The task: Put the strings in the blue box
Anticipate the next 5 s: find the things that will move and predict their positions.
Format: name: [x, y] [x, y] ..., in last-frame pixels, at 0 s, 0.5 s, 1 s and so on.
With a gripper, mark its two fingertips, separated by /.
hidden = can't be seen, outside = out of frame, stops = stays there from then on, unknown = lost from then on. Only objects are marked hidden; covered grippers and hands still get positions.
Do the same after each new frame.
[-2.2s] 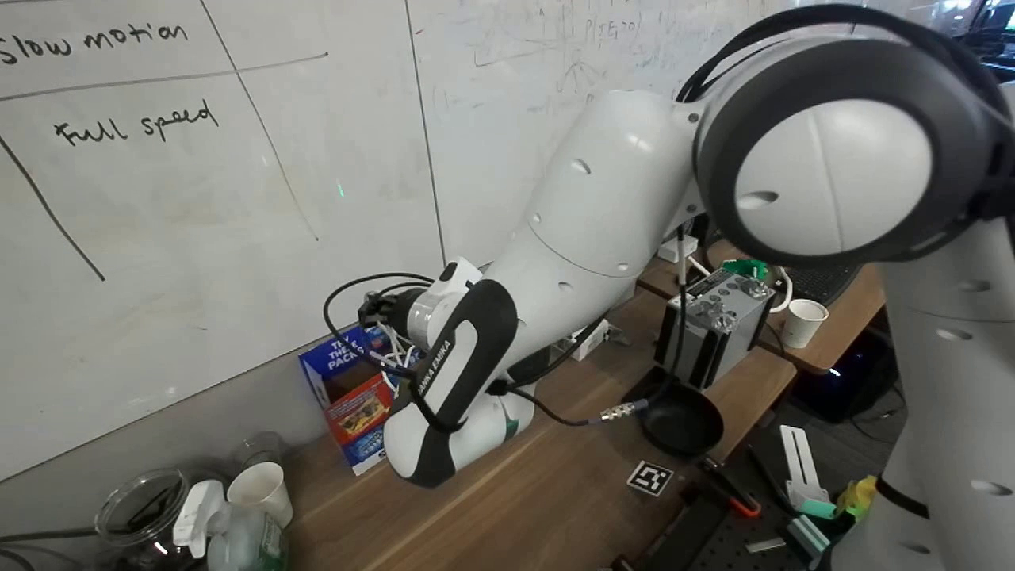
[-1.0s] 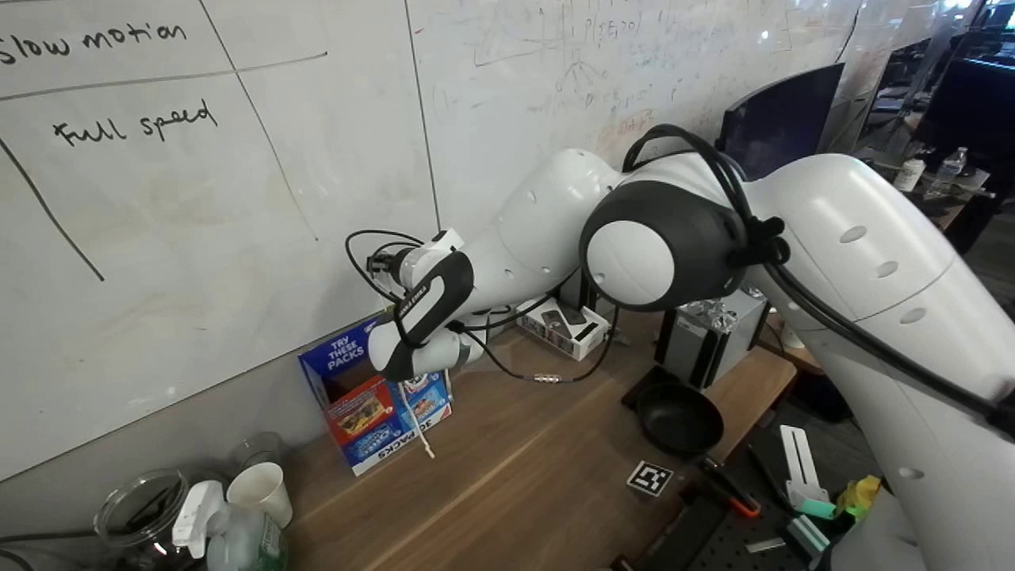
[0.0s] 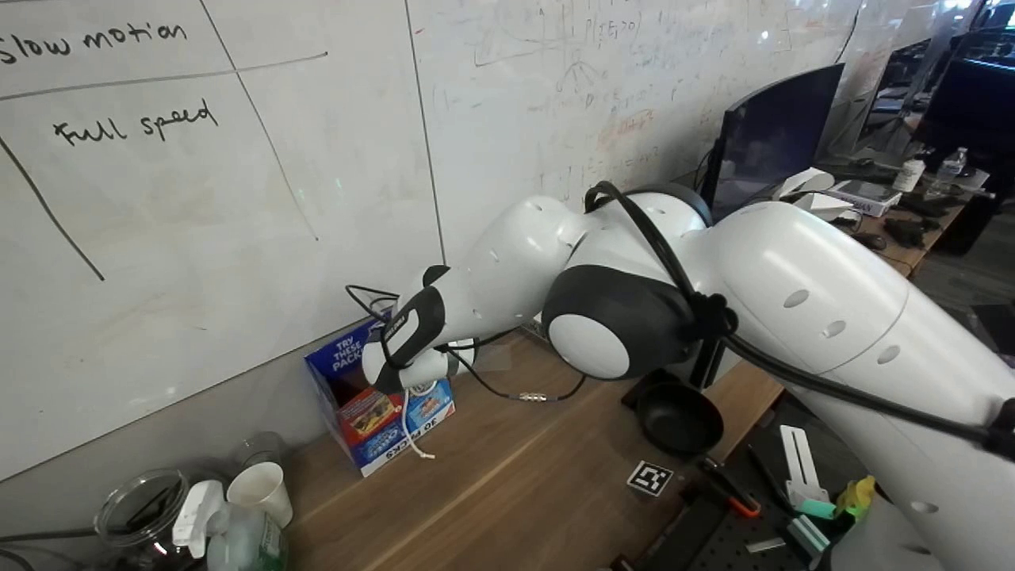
white string: [409, 389] [410, 389] [411, 382] [410, 375] [409, 368] stops
gripper: [394, 339]/[392, 340] [401, 339]/[389, 343] [407, 327]/[375, 341] [408, 317]/[371, 337] [428, 327]/[389, 353] [455, 343]/[416, 373] [482, 363]/[447, 394] [512, 375]/[479, 402] [511, 388]/[477, 411] [502, 396]/[467, 415] [488, 389]/[453, 406]

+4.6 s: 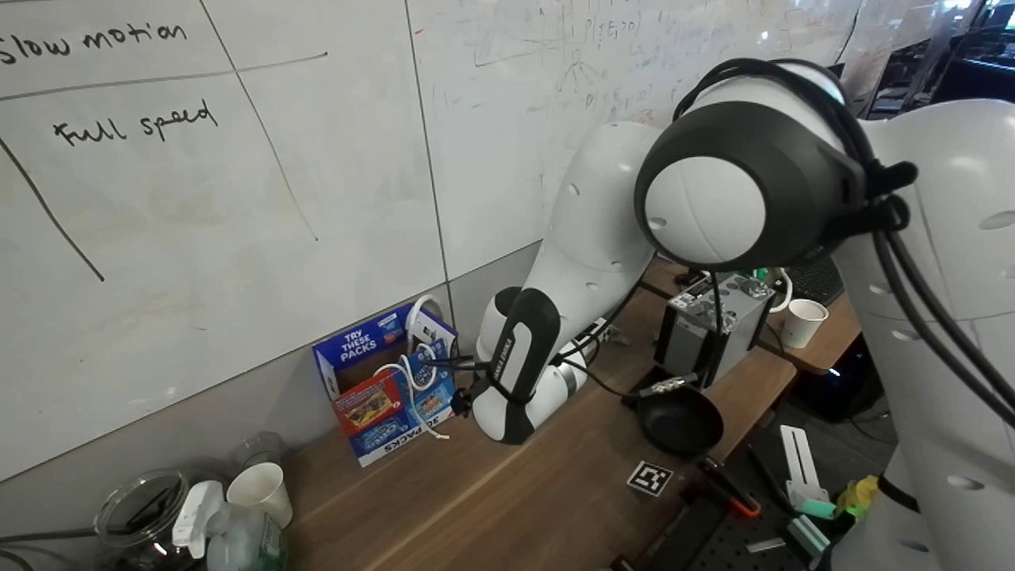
blue snack box: [385, 385] [385, 385] [382, 384] [379, 387] [379, 389] [380, 389] [371, 396] [358, 416] stops
white string: [412, 366] [412, 366] [409, 365] [401, 368] [400, 373] [403, 373] [402, 378] [395, 386] stops
gripper: [500, 395]/[465, 414] [485, 386]/[450, 402] [466, 370]/[431, 385] [443, 362]/[404, 374] [423, 350]/[380, 359] [430, 349]/[388, 358] [428, 378]/[385, 395] [419, 380]/[376, 399] [417, 371]/[374, 390] [419, 367]/[375, 388] [445, 398]/[404, 428]

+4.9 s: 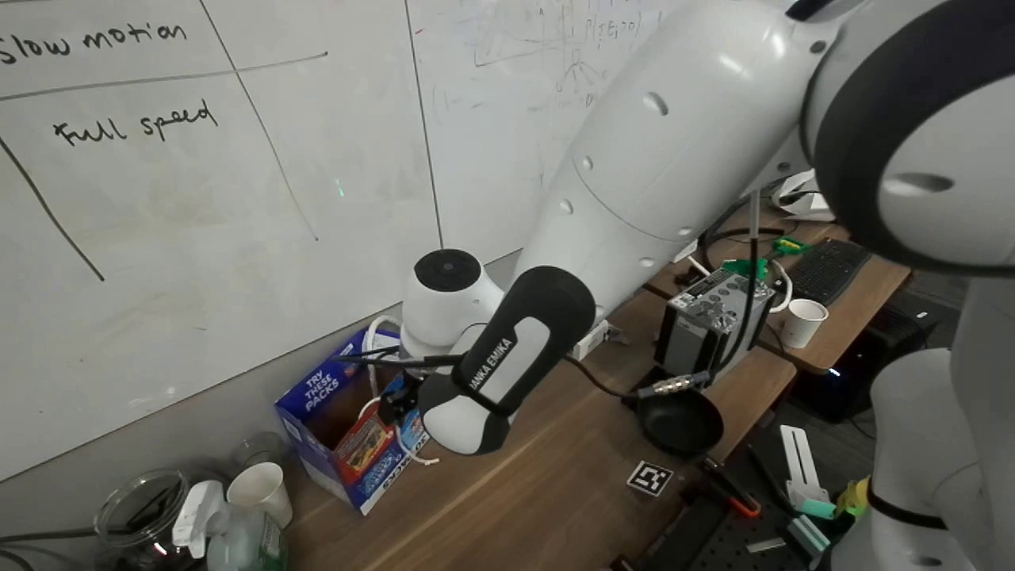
gripper: [440, 391]/[398, 420] [480, 433]/[450, 471] [484, 444]/[461, 483] [464, 455]/[444, 493] [444, 456]/[425, 494] [434, 445]/[416, 483] [429, 447]/[411, 485] [427, 447]/[409, 485] [426, 447]/[408, 484] [420, 458]/[412, 475] [419, 460]/[418, 462]

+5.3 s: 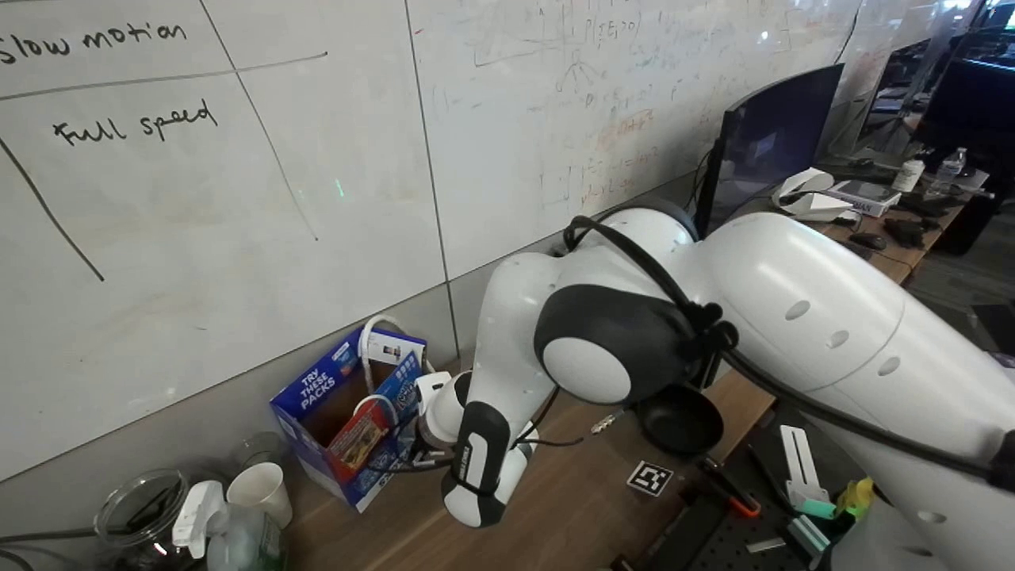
white string: [390, 385] [376, 383] [371, 378] [369, 372] [366, 368] [369, 366] [371, 366] [370, 366] [380, 361] [394, 354] [407, 348]
gripper: [416, 446]/[415, 449] [403, 430]/[401, 432] [398, 409]/[396, 411] [371, 383]/[369, 385] [352, 371]/[350, 373] [348, 337]/[347, 338] [354, 325]/[353, 326] [356, 350]/[352, 354] [375, 339]/[350, 357] [393, 326]/[359, 350] [423, 303]/[391, 330]

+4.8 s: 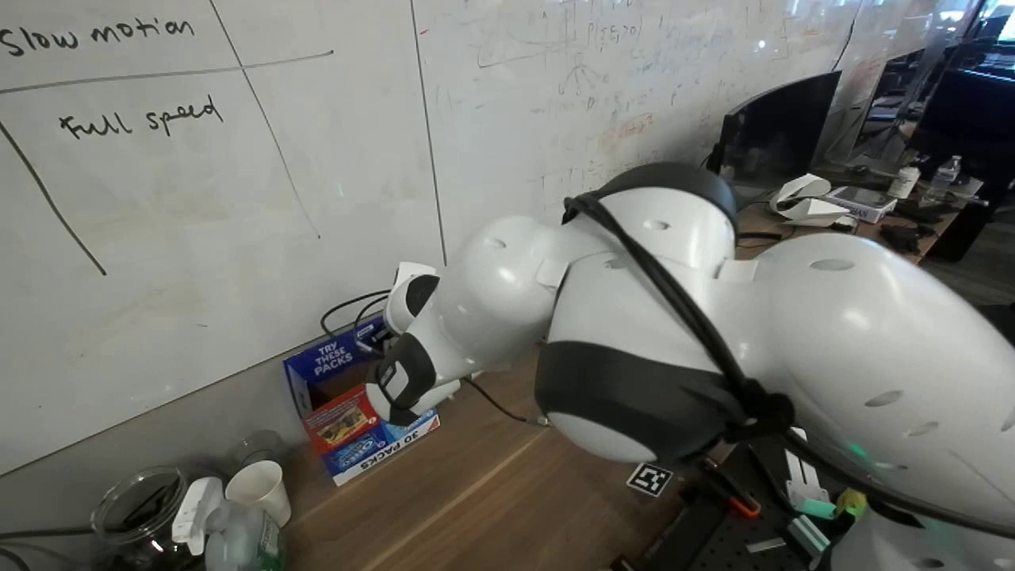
gripper: [410, 312]/[376, 337] [448, 300]/[420, 330] [487, 314]/[465, 343] [507, 342]/[487, 367] [493, 356]/[470, 378] [478, 369]/[453, 388] [468, 374]/[443, 393] [465, 361]/[439, 381] [465, 372]/[438, 392] [468, 381]/[440, 400] [467, 382]/[442, 400]

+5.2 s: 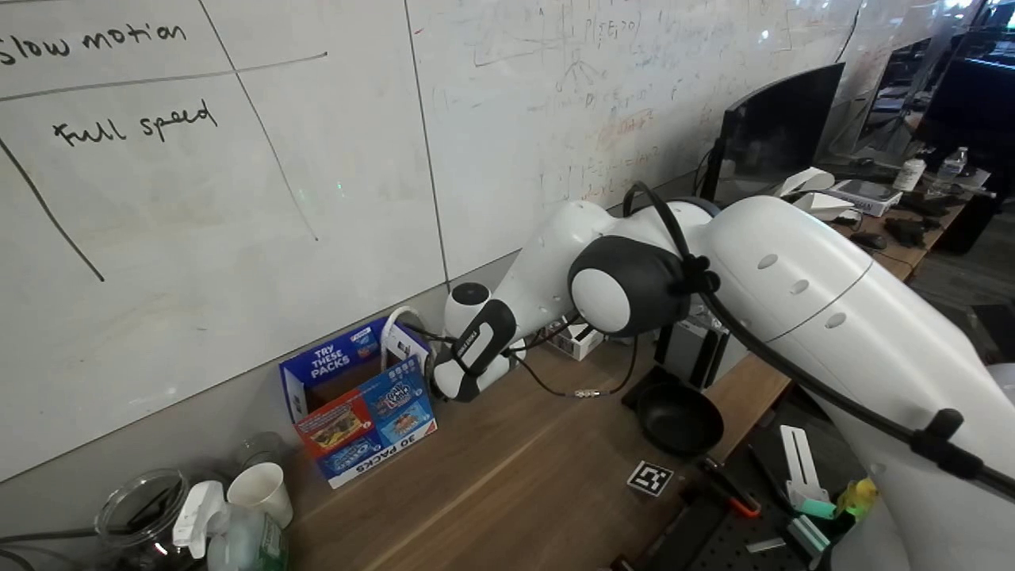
white string: [408, 347] [407, 345] [406, 341] [402, 334] [393, 331] [383, 331] [367, 344] [363, 359] [354, 375] stops
gripper: [464, 385]/[445, 399] [457, 391]/[453, 394] [453, 374]/[449, 376] [442, 330]/[438, 333] [422, 325]/[417, 327] [385, 339]/[379, 341] [360, 356]/[355, 359] [351, 364]/[345, 366] [343, 380]/[337, 382] [349, 374]/[328, 382] [376, 346]/[334, 360]

